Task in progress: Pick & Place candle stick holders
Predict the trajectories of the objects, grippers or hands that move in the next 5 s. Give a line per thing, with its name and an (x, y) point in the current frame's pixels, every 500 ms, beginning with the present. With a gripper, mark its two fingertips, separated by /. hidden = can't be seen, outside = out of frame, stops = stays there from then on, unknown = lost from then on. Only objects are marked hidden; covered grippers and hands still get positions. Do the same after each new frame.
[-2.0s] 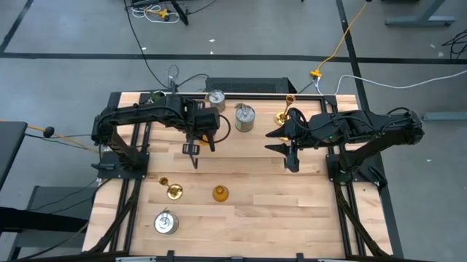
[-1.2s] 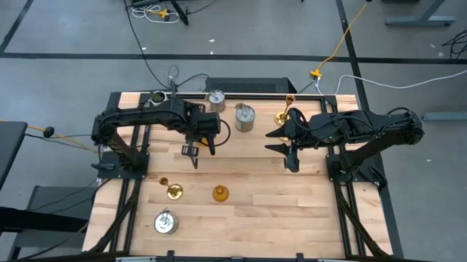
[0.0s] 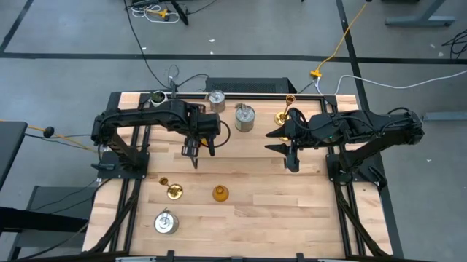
robot's left gripper: (201, 127)/(199, 139) (200, 125)/(198, 138) (204, 133)/(203, 144) (203, 141)/(203, 144) (202, 142)/(202, 143) (199, 141)/(199, 141) (199, 135)/(199, 135) (199, 136)/(199, 136) (210, 145)/(210, 145) (218, 158)/(218, 158) (223, 169)/(223, 170)
robot's right gripper: (265, 147)/(266, 136) (265, 147)/(266, 136) (265, 147)/(266, 136) (265, 147)/(266, 136) (265, 147)/(266, 136) (265, 147)/(266, 136) (266, 147)/(267, 137) (266, 147)/(267, 137) (265, 147)/(266, 137) (278, 137)/(278, 131) (292, 130)/(292, 130)

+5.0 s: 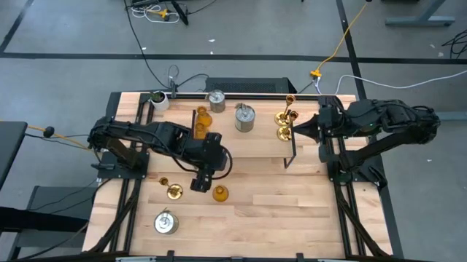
robot's left gripper: (223, 169)/(223, 170) (218, 181)/(217, 182) (204, 183)/(204, 184) (184, 171)/(184, 171) (175, 163)/(175, 167) (164, 164)/(164, 179) (167, 167)/(166, 187) (166, 174)/(164, 193) (167, 177)/(165, 191) (167, 180)/(166, 189) (166, 181)/(165, 189)
robot's right gripper: (292, 130)/(292, 130) (292, 130)/(292, 130) (292, 130)/(292, 130) (287, 132)/(287, 132) (284, 134)/(284, 134) stops

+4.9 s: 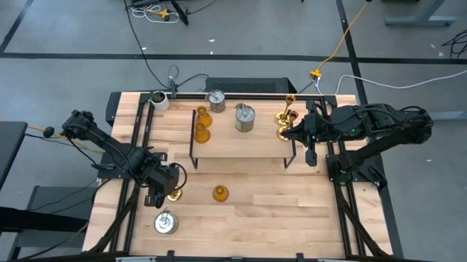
gold candlestick holder: (170, 189) (168, 190) (172, 188) (179, 184) (192, 182) (209, 176) (223, 168) (231, 166) (237, 164) (242, 162) (242, 163)
robot's left gripper: (166, 181)/(165, 189) (164, 183)/(164, 191) (164, 178)/(164, 187) (171, 170)/(171, 179) (179, 171)/(179, 179) (199, 158)/(198, 167) (211, 155)/(210, 164) (218, 153)/(217, 162) (225, 150)/(225, 160) stops
robot's right gripper: (281, 135)/(281, 135) (281, 135)/(281, 135) (281, 135)/(281, 135) (279, 134)/(279, 133) (279, 133)/(279, 133) (278, 132)/(278, 132) (256, 146)/(256, 142) (236, 166)/(236, 150) (234, 164)/(235, 148) (229, 169)/(230, 154) (229, 165)/(231, 152)

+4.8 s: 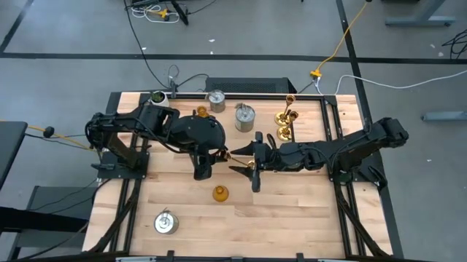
gold candlestick holder: (242, 163) (242, 163) (242, 163) (243, 164) (246, 158) (248, 149) (245, 159) (245, 221) (244, 237) stops
robot's left gripper: (227, 150)/(227, 160) (227, 150)/(227, 160) (227, 150)/(227, 160) (228, 150)/(227, 160) (228, 141)/(227, 154) (228, 135)/(228, 148) (228, 133)/(228, 147) (226, 127)/(227, 141) (226, 123)/(227, 137) (226, 133)/(225, 148) (227, 153)/(224, 168)
robot's right gripper: (229, 167)/(231, 153) (230, 163)/(231, 155) (230, 161)/(230, 158) (230, 160)/(230, 159) (238, 151)/(238, 151) (243, 143)/(243, 143) (267, 123)/(267, 123) (277, 122)/(277, 122) (275, 126)/(276, 126) (274, 130)/(276, 125) (273, 135)/(276, 123)

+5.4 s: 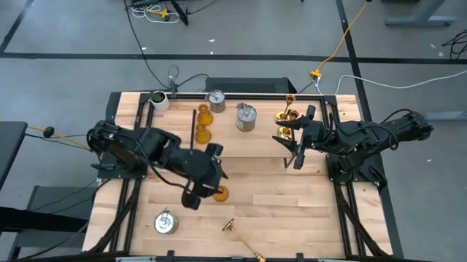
robot's left gripper: (227, 179)/(222, 192) (231, 186)/(222, 206) (236, 194)/(225, 214) (238, 198)/(227, 217) (243, 215)/(231, 233) (247, 224)/(236, 241) (246, 226)/(236, 242) (244, 226)/(235, 240) (241, 226)/(232, 238) (238, 228)/(234, 234) (236, 231)/(235, 233)
robot's right gripper: (273, 137)/(276, 123) (273, 138)/(276, 124) (275, 132)/(280, 119) (294, 132)/(295, 119) (299, 134)/(300, 122) (298, 136)/(299, 123) (298, 137)/(299, 124) (296, 138)/(298, 125) (295, 139)/(297, 126) stops

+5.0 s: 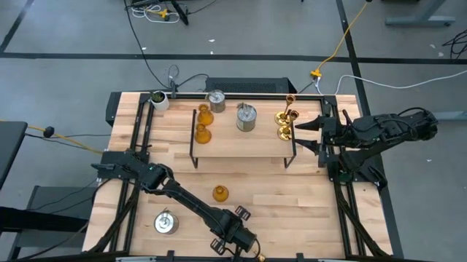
gold candlestick holder: (243, 239) (243, 239) (246, 237) (252, 216) (259, 194) (265, 171) (267, 143) (269, 115) (271, 117) (273, 115) (276, 105)
robot's left gripper: (236, 231)/(235, 233) (235, 234)/(234, 234) (238, 229)/(237, 230) (252, 216)/(252, 217) (256, 201)/(256, 202) (249, 169)/(249, 170) (246, 139)/(246, 140) (258, 121)/(258, 123) (259, 121)/(259, 122) (263, 118)/(263, 120) (269, 108)/(269, 110)
robot's right gripper: (293, 140)/(295, 128) (293, 140)/(295, 128) (294, 138)/(295, 125) (301, 132)/(303, 119) (306, 130)/(307, 117) (305, 130)/(307, 117) (303, 131)/(304, 118) (287, 132)/(289, 118) (271, 124)/(275, 109) (266, 121)/(271, 107) (284, 112)/(288, 97)

